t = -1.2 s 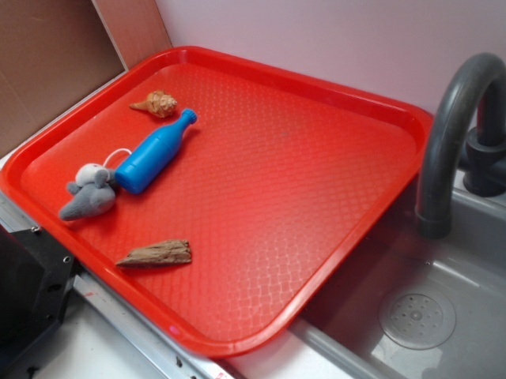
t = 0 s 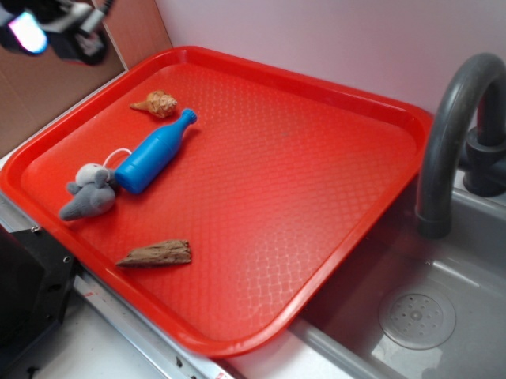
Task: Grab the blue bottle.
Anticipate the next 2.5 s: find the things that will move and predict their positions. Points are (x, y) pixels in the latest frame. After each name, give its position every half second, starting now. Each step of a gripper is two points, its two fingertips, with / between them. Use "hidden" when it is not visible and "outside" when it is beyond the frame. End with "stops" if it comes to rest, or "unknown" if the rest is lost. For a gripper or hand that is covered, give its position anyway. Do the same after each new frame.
blue plastic bottle: (153, 154) (153, 154) (153, 154) (150, 154) (143, 155) (133, 153)
gray plush animal: (90, 193) (90, 193) (90, 193) (90, 193) (90, 193) (78, 196)
robot's right gripper: (40, 41)/(88, 45) (114, 73)/(165, 81) (145, 109)/(190, 123) (143, 133)/(183, 149) (157, 135)/(189, 147) (167, 135)/(185, 142)

